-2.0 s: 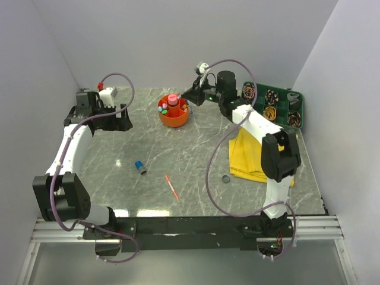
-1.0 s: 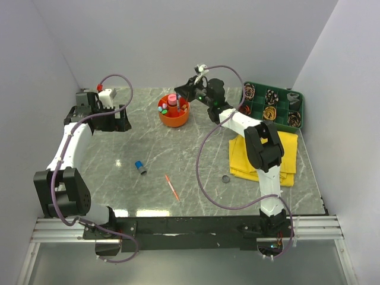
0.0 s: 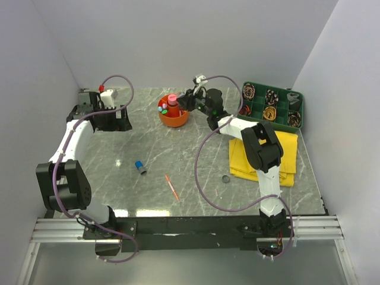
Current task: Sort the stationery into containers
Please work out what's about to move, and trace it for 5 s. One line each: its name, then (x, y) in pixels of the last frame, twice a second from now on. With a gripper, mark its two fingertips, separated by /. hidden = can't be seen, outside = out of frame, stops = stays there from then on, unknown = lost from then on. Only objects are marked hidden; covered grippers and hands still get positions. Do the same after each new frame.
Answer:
orange pen: (172, 188) (172, 188) (172, 188) (172, 188) (172, 188) (171, 189) (170, 186) (169, 178) (173, 161) (178, 144) (182, 132)
robot's left gripper: (114, 127)/(131, 127) (126, 122)/(140, 128) (163, 144)/(167, 157) (160, 182)/(175, 183) (160, 190)/(174, 188) (163, 192)/(175, 190) (168, 188)/(171, 188) (166, 182)/(168, 182) (170, 170)/(171, 170) (177, 135)/(177, 136) (183, 133)/(183, 133)
robot's right gripper: (176, 99)/(179, 98) (186, 106)/(192, 102) (208, 142)/(213, 136) (220, 143)/(225, 137) (221, 142)/(226, 136) (223, 147)/(228, 141) (224, 150)/(228, 145) (224, 148)/(228, 143) (222, 146)/(227, 141) (206, 123)/(210, 121) (191, 124)/(193, 120)

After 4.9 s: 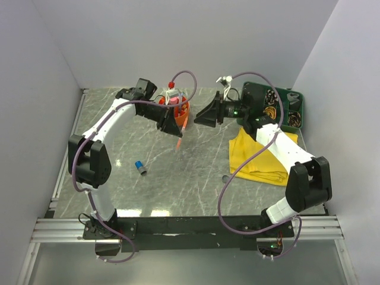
orange pen: (182, 133) (183, 129) (183, 129) (183, 128) (183, 124) (178, 124) (173, 128) (160, 127) (145, 122) (135, 118) (130, 116)
robot's left gripper: (182, 135)/(183, 136) (184, 129)/(184, 129) (185, 129)/(185, 129) (185, 128)/(185, 129) (186, 129)/(186, 130) (186, 130)/(186, 130) (173, 137)/(173, 137) (165, 137)/(166, 137) (148, 128)/(148, 128) (139, 123)/(139, 123) (135, 122)/(135, 122)
robot's right gripper: (194, 120)/(196, 115) (188, 124)/(190, 120) (182, 123)/(183, 119) (181, 118)/(181, 118) (182, 113)/(182, 113) (186, 116)/(188, 115) (220, 146)/(221, 141) (215, 173)/(218, 169) (212, 185)/(217, 182) (213, 190)/(218, 188) (213, 193)/(217, 191)

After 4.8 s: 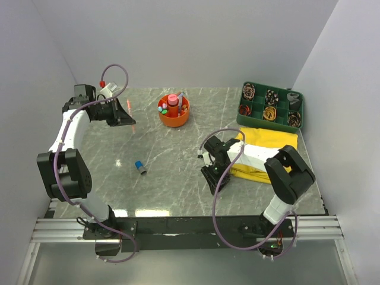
orange pen: (131, 116) (128, 116) (124, 116) (123, 114) (124, 115) (125, 118) stops
robot's left gripper: (135, 122)/(135, 122) (133, 121)/(133, 121) (128, 122)/(128, 122) (127, 118)/(127, 118) (128, 121)/(128, 121) (129, 125)/(130, 125) (131, 124)/(131, 124) (132, 125)/(132, 124) (132, 126)/(132, 125) (131, 125)/(131, 125) (129, 127)/(129, 127)
robot's right gripper: (212, 193)/(218, 190) (205, 184)/(205, 184) (196, 175)/(196, 175) (196, 174)/(196, 168) (202, 165)/(204, 160) (202, 152)/(202, 147) (200, 150)/(197, 145) (192, 157)/(190, 153) (192, 156)/(190, 152) (190, 159)/(188, 155) (190, 157)/(190, 157)

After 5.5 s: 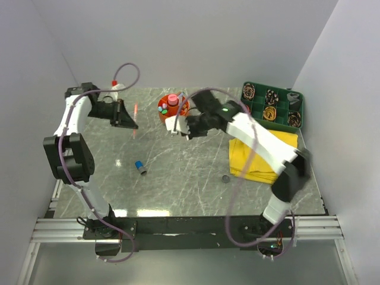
orange pen: (135, 121) (163, 122) (166, 122) (167, 132) (170, 150) stops
robot's left gripper: (138, 127)/(139, 127) (170, 127)/(170, 127) (172, 129)/(172, 129) (160, 137)/(160, 138) (166, 157)/(166, 157) stops
robot's right gripper: (188, 134)/(188, 134) (196, 129)/(196, 129) (195, 111)/(195, 111) (198, 122)/(198, 122) (194, 125)/(194, 125) (192, 135)/(192, 135) (193, 136)/(193, 136) (190, 136)/(190, 136) (189, 137)/(189, 137) stops

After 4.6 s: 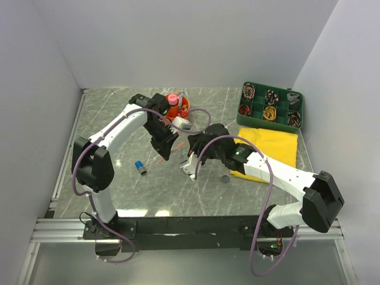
orange pen: (171, 152) (172, 152) (172, 152) (171, 152) (171, 151) (172, 151) (174, 150) (175, 148) (176, 145) (174, 141) (173, 133)
robot's left gripper: (168, 159)/(168, 159) (169, 159)/(169, 159) (169, 159)/(169, 159) (169, 159)/(169, 159) (168, 159)/(168, 159) (169, 159)/(169, 159) (170, 158)/(170, 158) (172, 156)/(172, 156) (174, 153)/(174, 153) (173, 147)/(174, 147) (171, 139)/(171, 139)
robot's right gripper: (188, 138)/(188, 138) (187, 138)/(187, 138) (187, 135)/(187, 135) (188, 136)/(188, 136) (188, 138)/(188, 138) (187, 139)/(187, 139) (186, 139)/(186, 139) (186, 138)/(186, 138) (186, 135)/(186, 135) (184, 129)/(184, 129) (185, 121)/(183, 119)

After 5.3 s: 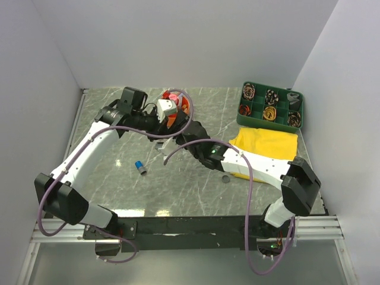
orange pen: (172, 128) (177, 121) (179, 115) (173, 108) (173, 103) (174, 103) (174, 105) (174, 105) (173, 105) (174, 98) (178, 96)
robot's left gripper: (171, 137)/(172, 137) (175, 137)/(175, 138) (174, 125)/(174, 125) (174, 115)/(174, 115) (175, 111)/(175, 111) (176, 111)/(176, 111) (177, 111)/(177, 111) (177, 110)/(177, 110) (176, 111)/(176, 111) (177, 102)/(177, 102) (181, 99)/(182, 99)
robot's right gripper: (184, 116)/(179, 110) (192, 118)/(186, 103) (209, 120)/(216, 99) (193, 100)/(199, 90) (188, 93)/(190, 85) (181, 85)/(184, 80) (176, 83)/(178, 79) (176, 83)/(177, 82) (174, 85)/(174, 85) (175, 77)/(175, 77) (179, 75)/(179, 75)

